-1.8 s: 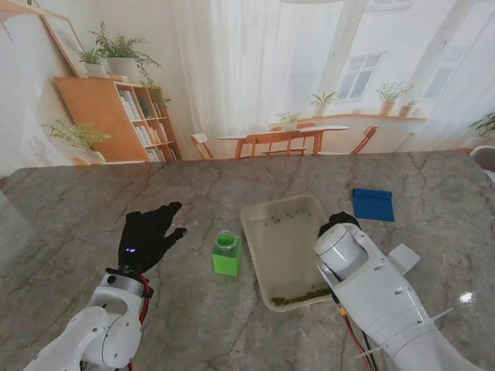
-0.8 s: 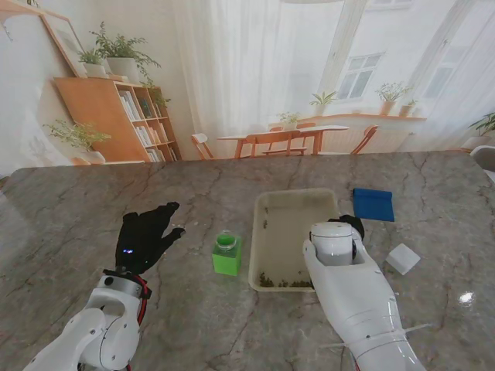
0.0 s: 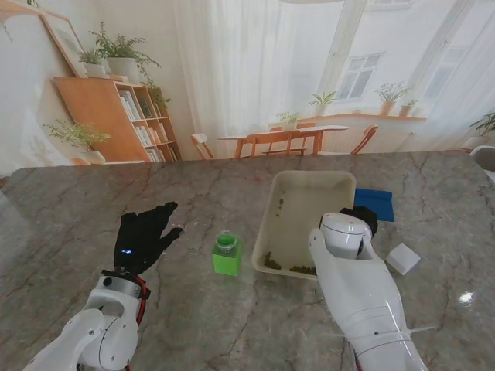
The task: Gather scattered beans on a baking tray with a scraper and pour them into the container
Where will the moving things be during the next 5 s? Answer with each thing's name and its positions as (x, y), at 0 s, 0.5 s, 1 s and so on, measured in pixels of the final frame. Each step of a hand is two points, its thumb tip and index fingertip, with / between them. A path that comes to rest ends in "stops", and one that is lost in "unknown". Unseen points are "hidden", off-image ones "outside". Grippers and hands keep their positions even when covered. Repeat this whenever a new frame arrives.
beige baking tray: (305, 224) (302, 202) (297, 171) (278, 155) (269, 152) (259, 148) (248, 148) (240, 149) (236, 149) (233, 150) (230, 150)
green beans: (288, 264) (285, 246) (280, 217) (266, 206) (263, 206) (260, 206) (251, 208) (247, 210) (245, 212) (243, 213) (241, 213)
left hand: (182, 230)/(176, 204) (180, 230)/(175, 204) (183, 228)/(177, 202) (182, 228)/(176, 202) (181, 228)/(175, 202) (179, 228)/(174, 202) (176, 228)/(171, 203) (173, 229)/(168, 203) (182, 226)/(180, 200) (193, 222)/(196, 196) (202, 220)/(207, 193)
right hand: (340, 213)/(356, 209) (339, 192)/(355, 188) (333, 161)/(348, 155) (314, 142)/(329, 134) (305, 137)/(318, 124) (295, 131)/(307, 113) (279, 132)/(291, 108) (270, 132)/(281, 105) (267, 132)/(276, 105) (264, 132)/(273, 105) (261, 131)/(269, 104)

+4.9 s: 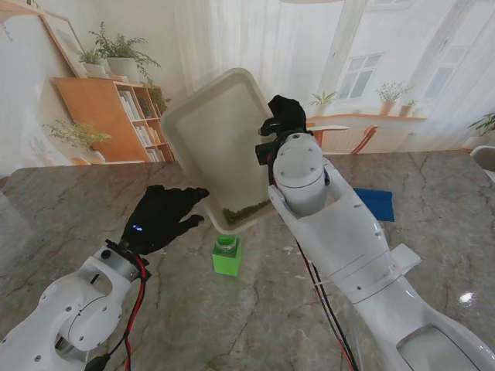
beige baking tray: (230, 150) (226, 149) (224, 150) (221, 150) (220, 148) (220, 148) (219, 147) (218, 146) (216, 146) (214, 147) (213, 148)
left hand: (202, 220)/(207, 192) (202, 220)/(208, 194) (203, 221)/(209, 194) (204, 222)/(210, 196) (203, 223)/(209, 196) (203, 223)/(208, 196) (202, 223)/(207, 196) (200, 224)/(205, 197) (198, 225)/(203, 199) stops
right hand: (261, 131)/(270, 104) (257, 130)/(265, 103) (255, 130)/(262, 102) (252, 130)/(259, 100) (251, 128)/(257, 99) (250, 127)/(255, 98) (249, 126)/(253, 97) (247, 125)/(251, 97) (245, 126)/(249, 97) (243, 127)/(246, 98) (242, 128)/(244, 100)

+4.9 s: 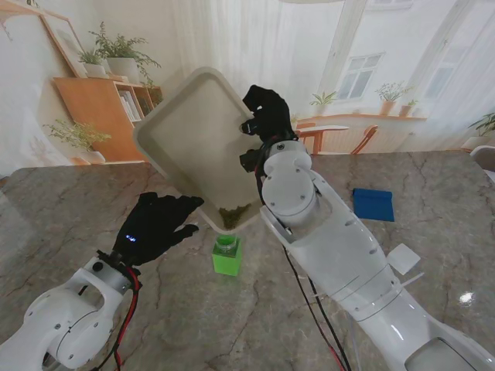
beige baking tray: (213, 148) (212, 149) (211, 149) (210, 150) (208, 151) (207, 151) (206, 152) (205, 152) (204, 152) (203, 153) (201, 154)
left hand: (196, 228)/(202, 201) (197, 229)/(202, 202) (197, 231)/(202, 203) (195, 233)/(200, 205) (196, 233)/(201, 205) (197, 234)/(202, 206) (197, 235)/(202, 207) (195, 236)/(200, 208) stops
right hand: (242, 128)/(244, 100) (242, 128)/(244, 100) (241, 128)/(242, 100) (238, 128)/(240, 100) (237, 129)/(238, 101) (236, 129)/(236, 101) (234, 129)/(234, 101) (233, 129)/(232, 102) (231, 128)/(230, 102) (230, 129)/(228, 103) (228, 130)/(225, 104)

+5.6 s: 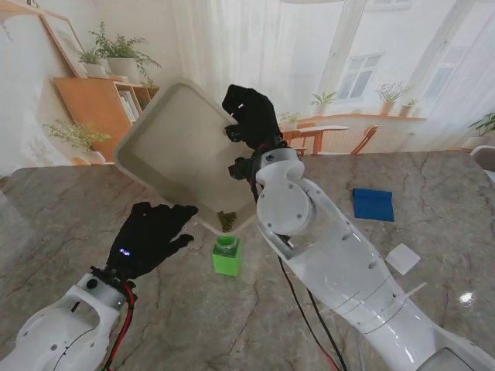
beige baking tray: (200, 155) (198, 157) (197, 159) (195, 160) (194, 161) (192, 163) (189, 165) (189, 164) (196, 159) (221, 149) (250, 144)
right hand: (227, 130)/(224, 105) (225, 131)/(221, 106) (222, 132)/(219, 108) (221, 133)/(217, 109) (219, 134)/(214, 111) (215, 136)/(210, 115) (211, 138)/(205, 118) (212, 138)/(205, 117) (222, 134)/(218, 110) (250, 129)/(254, 104) (282, 128)/(293, 105)

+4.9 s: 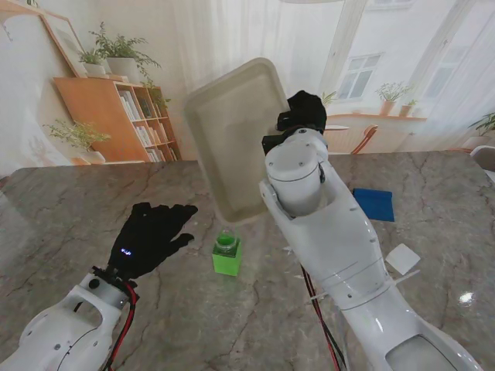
beige baking tray: (245, 141) (266, 156) (282, 177) (289, 205) (294, 225) (298, 234) (307, 236) stops
left hand: (193, 237)/(196, 209) (190, 237)/(194, 209) (187, 237)/(191, 209) (187, 237)/(190, 209) (189, 237)/(191, 209) (189, 237)/(191, 209) (189, 236)/(191, 209) (189, 236)/(191, 209) (186, 239)/(184, 211) (181, 247)/(172, 216) (188, 258)/(174, 225)
right hand: (278, 125)/(289, 101) (297, 138)/(309, 121) (313, 155)/(327, 144) (322, 179)/(337, 170) (327, 197)/(342, 188) (329, 207)/(344, 198) (327, 209)/(346, 202) (321, 199)/(344, 189) (312, 186)/(329, 167) (301, 184)/(310, 158) (294, 212)/(300, 193)

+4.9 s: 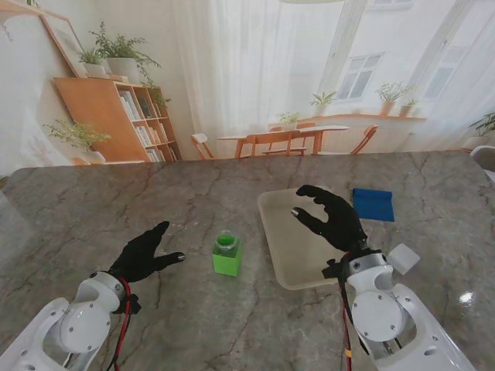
green square bottle: (227, 254) (227, 254) (227, 254) (227, 254) (228, 255) (231, 252) (231, 246) (225, 237) (213, 222) (209, 222) (209, 222)
left hand: (183, 257)/(168, 223) (203, 264)/(195, 228) (217, 268)/(213, 229) (221, 265)/(219, 227) (227, 268)/(230, 231) (233, 264)/(235, 230) (234, 259)/(231, 225) (229, 252)/(224, 217) (220, 239)/(211, 201) (217, 238)/(206, 200) (217, 238)/(206, 200)
right hand: (293, 211)/(298, 192) (297, 213)/(303, 197) (299, 212)/(305, 199) (299, 212)/(306, 200) (300, 211)/(306, 201) (301, 210)/(307, 201) (306, 205)/(311, 196) (318, 201)/(323, 189) (353, 214)/(357, 195) (377, 241)/(382, 210) (382, 253)/(390, 221)

